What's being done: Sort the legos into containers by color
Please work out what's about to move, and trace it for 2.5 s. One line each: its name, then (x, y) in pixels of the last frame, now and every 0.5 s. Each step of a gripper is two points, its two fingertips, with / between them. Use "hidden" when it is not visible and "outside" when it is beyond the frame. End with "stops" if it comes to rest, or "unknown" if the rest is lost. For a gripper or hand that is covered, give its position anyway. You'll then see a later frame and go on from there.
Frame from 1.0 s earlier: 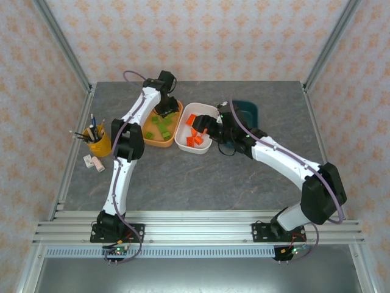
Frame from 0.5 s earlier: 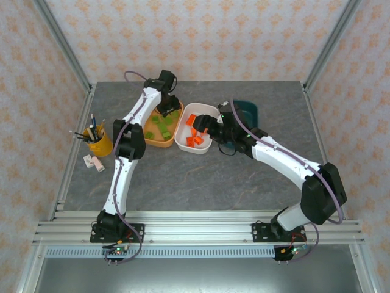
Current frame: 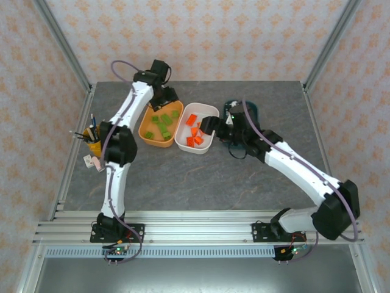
robot's left gripper: (161, 108)/(173, 102) (127, 136)/(151, 129) (103, 163)/(127, 158) (110, 149)/(131, 145) (114, 140)/(135, 136) (114, 140)/(135, 136)
robot's right gripper: (202, 125)/(218, 131) (246, 132)/(270, 138) (269, 147)/(292, 155) (269, 138)/(290, 146) (268, 137)/(288, 144) (266, 132)/(286, 139)

